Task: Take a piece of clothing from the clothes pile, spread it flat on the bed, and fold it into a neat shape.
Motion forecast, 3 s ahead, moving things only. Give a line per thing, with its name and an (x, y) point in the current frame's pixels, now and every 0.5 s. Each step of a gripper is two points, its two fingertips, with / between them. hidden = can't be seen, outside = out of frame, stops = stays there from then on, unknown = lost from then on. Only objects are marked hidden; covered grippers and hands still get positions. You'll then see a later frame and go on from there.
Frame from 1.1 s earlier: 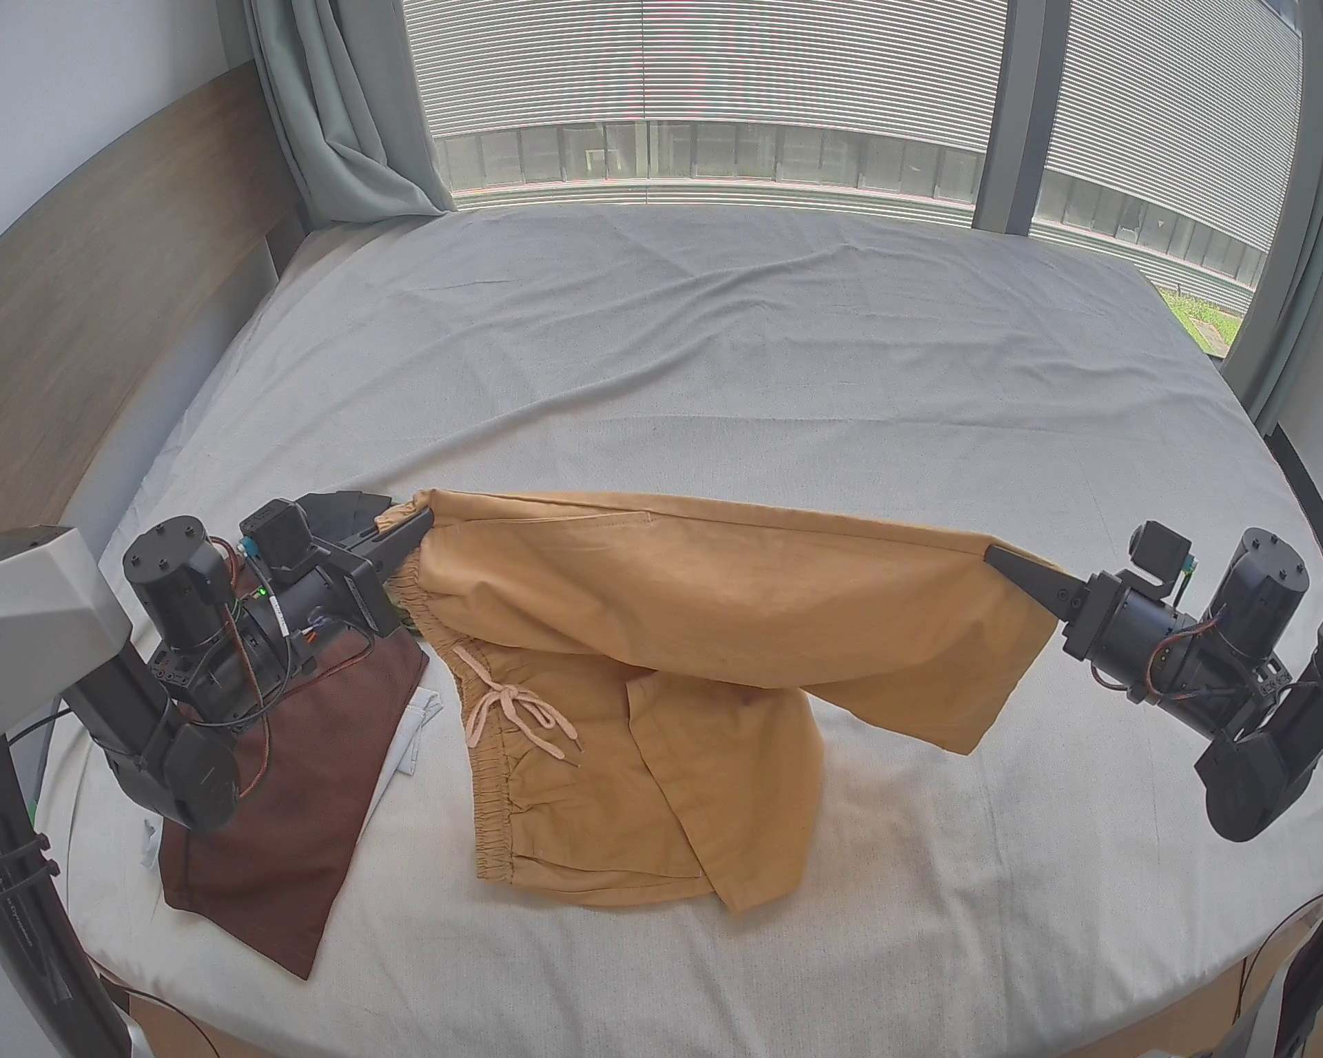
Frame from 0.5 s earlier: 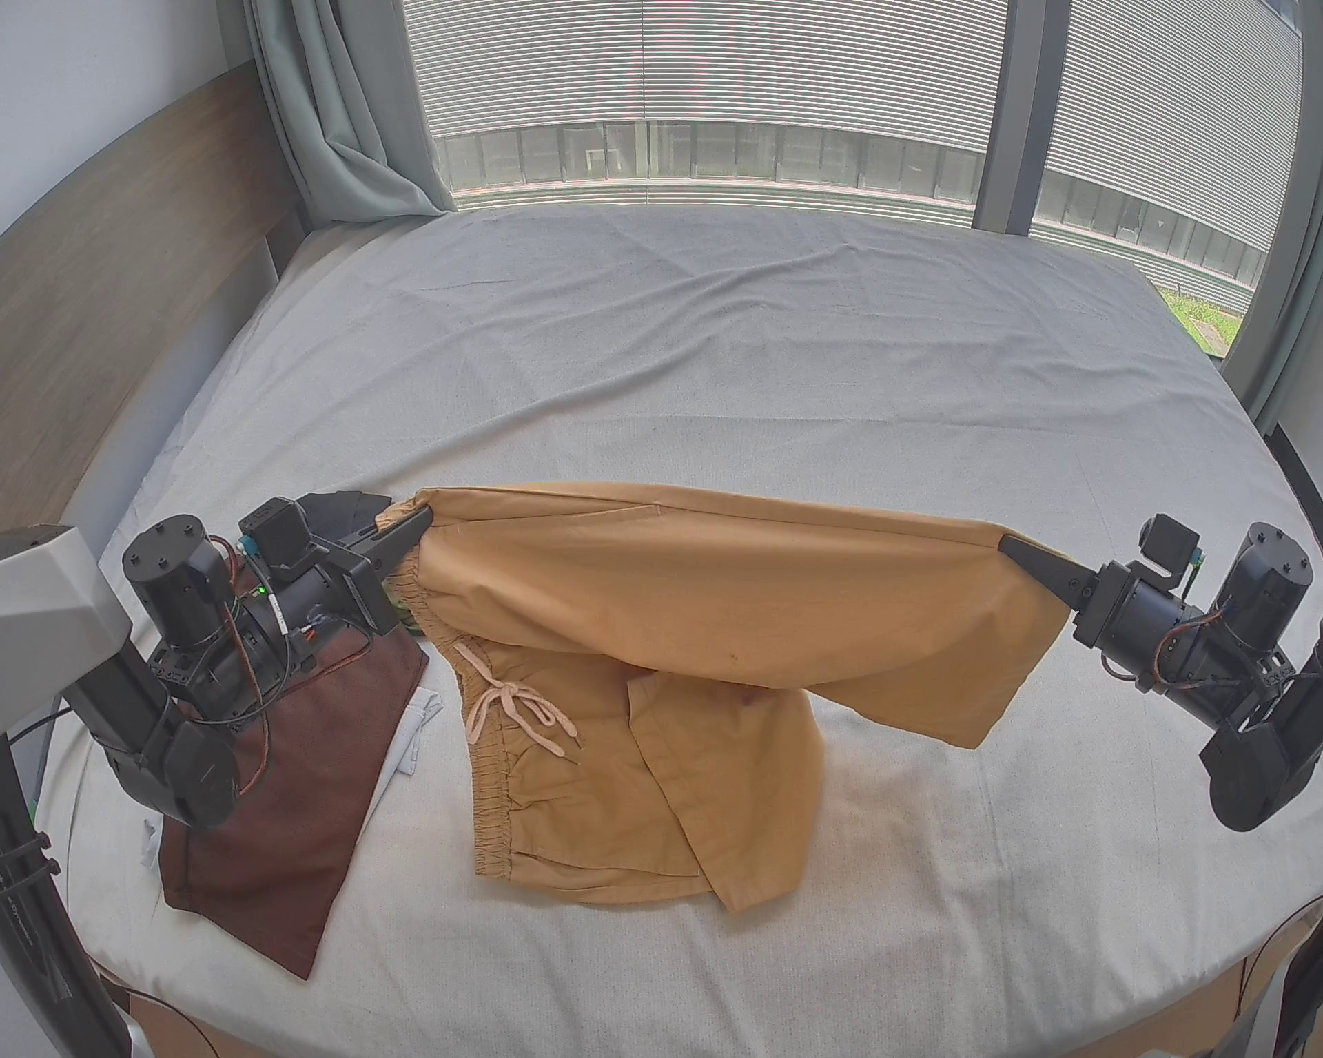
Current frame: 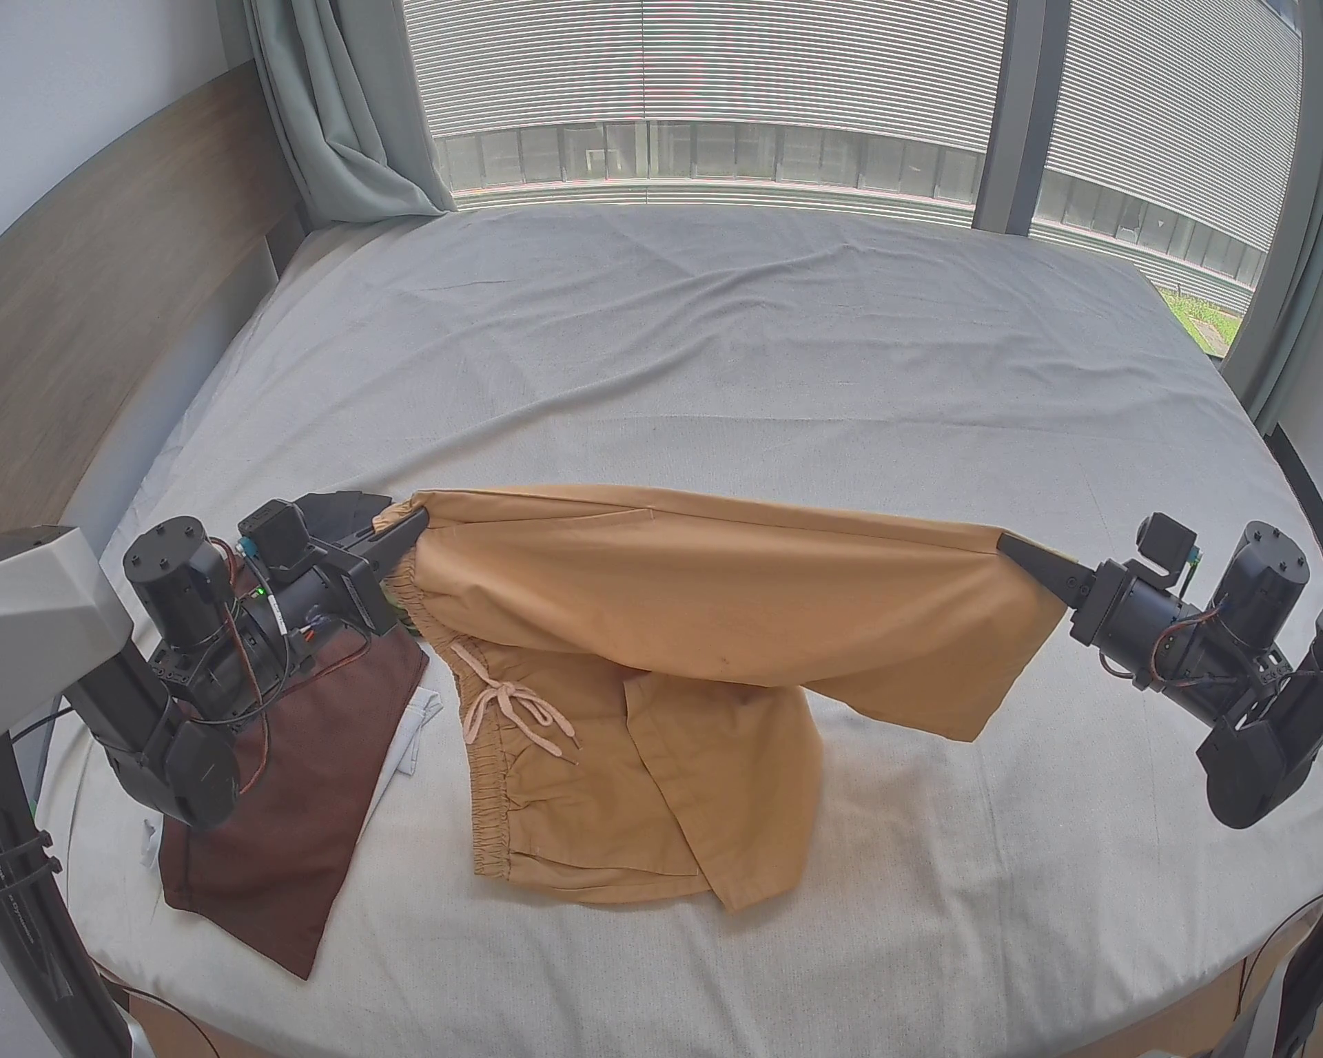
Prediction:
tan drawstring shorts: (688, 659) (681, 650) (676, 644) (673, 640) (670, 635) stops
robot's left gripper: (415, 515)/(419, 517) (427, 511)/(431, 512) (430, 505)/(434, 506) (434, 493)/(438, 493) (445, 493)/(449, 492) (448, 488)/(452, 488) (454, 479)/(458, 479)
robot's right gripper: (1007, 536)/(1009, 537) (989, 508)/(990, 508) (958, 492)/(960, 492) (934, 460)/(936, 461) (925, 447)/(927, 447) (924, 433)/(925, 433) (914, 437)/(916, 438)

